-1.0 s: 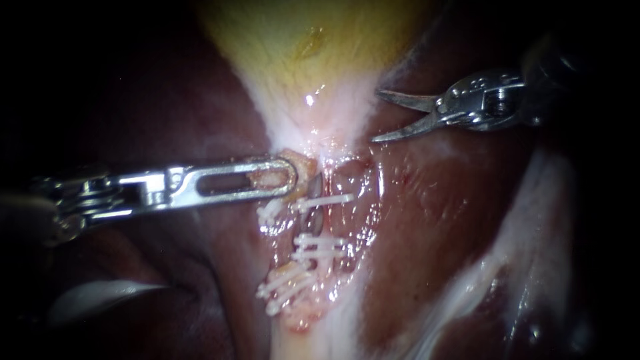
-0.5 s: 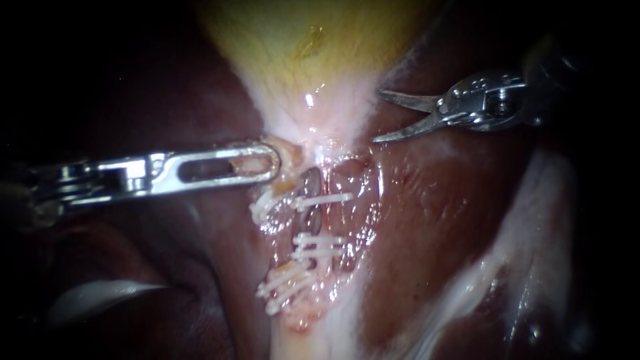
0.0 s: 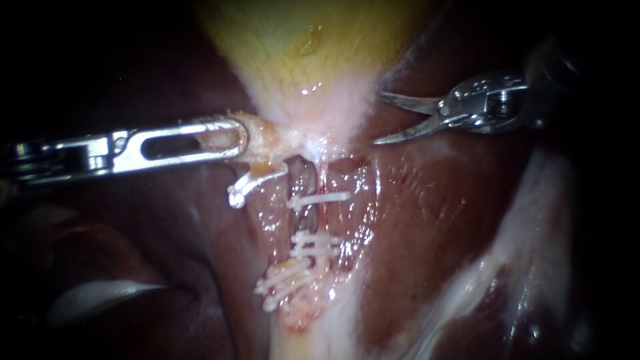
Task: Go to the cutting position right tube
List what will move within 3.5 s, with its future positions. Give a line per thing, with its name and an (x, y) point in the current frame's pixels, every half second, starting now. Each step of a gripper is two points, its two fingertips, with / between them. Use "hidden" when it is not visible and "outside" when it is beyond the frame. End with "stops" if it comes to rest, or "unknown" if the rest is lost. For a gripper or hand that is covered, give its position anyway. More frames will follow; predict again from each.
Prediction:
thin red tube with white clips: (322, 216) (321, 216) (320, 216) (319, 216) (319, 216) (316, 216) (306, 215) (305, 213)
right gripper: (381, 94)/(374, 142) (369, 141)/(362, 187) (353, 191)/(348, 232) (335, 200)/(332, 235) (317, 210)/(317, 238) (299, 217)/(301, 241) (278, 214)/(287, 243) (261, 209)/(269, 237)

